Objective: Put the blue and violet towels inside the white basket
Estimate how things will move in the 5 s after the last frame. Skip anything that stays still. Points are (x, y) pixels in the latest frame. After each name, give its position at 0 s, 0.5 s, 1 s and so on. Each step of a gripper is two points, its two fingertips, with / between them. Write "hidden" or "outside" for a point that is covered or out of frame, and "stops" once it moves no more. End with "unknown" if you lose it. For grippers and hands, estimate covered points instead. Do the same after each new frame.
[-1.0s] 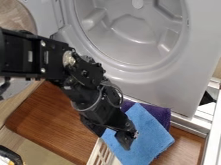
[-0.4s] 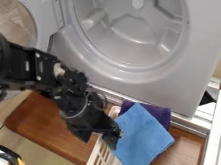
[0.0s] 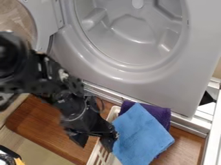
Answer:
white plastic basket: (128, 144) (127, 143) (130, 142) (135, 143) (135, 142) (105, 126) (84, 114) (83, 114) (88, 118) (86, 118) (83, 119)
blue towel: (139, 136) (137, 136) (138, 136) (141, 137) (142, 135) (112, 121) (88, 109) (88, 110) (94, 113) (90, 114) (86, 114)
violet towel: (146, 125) (146, 124) (147, 124) (152, 126) (154, 126) (130, 109) (107, 99) (105, 101) (110, 105) (106, 104) (102, 103)
black robot gripper: (83, 147)/(110, 152) (90, 146)/(116, 151) (98, 146)/(117, 150) (105, 146)/(113, 148) (103, 140)/(111, 143) (74, 122)/(82, 127) (57, 108)/(64, 113) (58, 109)/(65, 113) (65, 112)/(71, 117) (56, 111)/(72, 119) (47, 110)/(67, 117)

